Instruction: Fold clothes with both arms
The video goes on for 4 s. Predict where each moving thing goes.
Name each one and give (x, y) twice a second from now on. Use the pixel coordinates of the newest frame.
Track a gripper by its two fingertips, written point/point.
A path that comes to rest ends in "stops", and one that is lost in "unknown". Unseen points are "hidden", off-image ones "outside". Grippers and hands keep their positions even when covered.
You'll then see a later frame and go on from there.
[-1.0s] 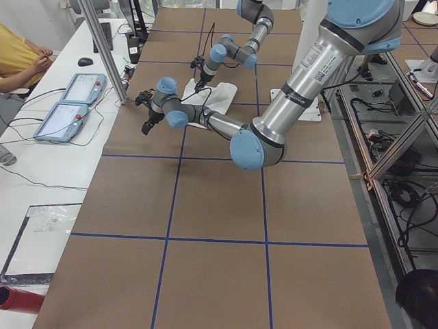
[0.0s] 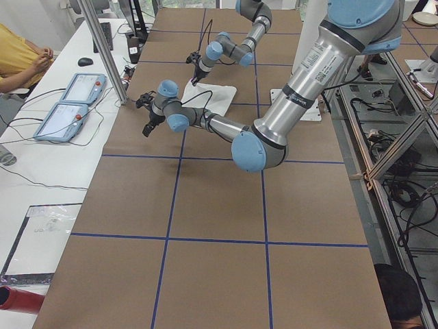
robot's left gripper: (146, 136)/(157, 125) (147, 136)/(157, 126) (147, 136)/(157, 125) (151, 145)/(164, 135) (141, 184)/(158, 172) (152, 235)/(168, 215) (174, 248)/(183, 224) (175, 235)/(186, 212) (176, 227)/(187, 205)
robot's right gripper: (194, 86)/(194, 86) (190, 81)/(190, 81) (186, 81)/(190, 75) (183, 58)/(187, 49) (193, 25)/(192, 17) (212, 10)/(211, 3) (221, 9)/(221, 2) stops

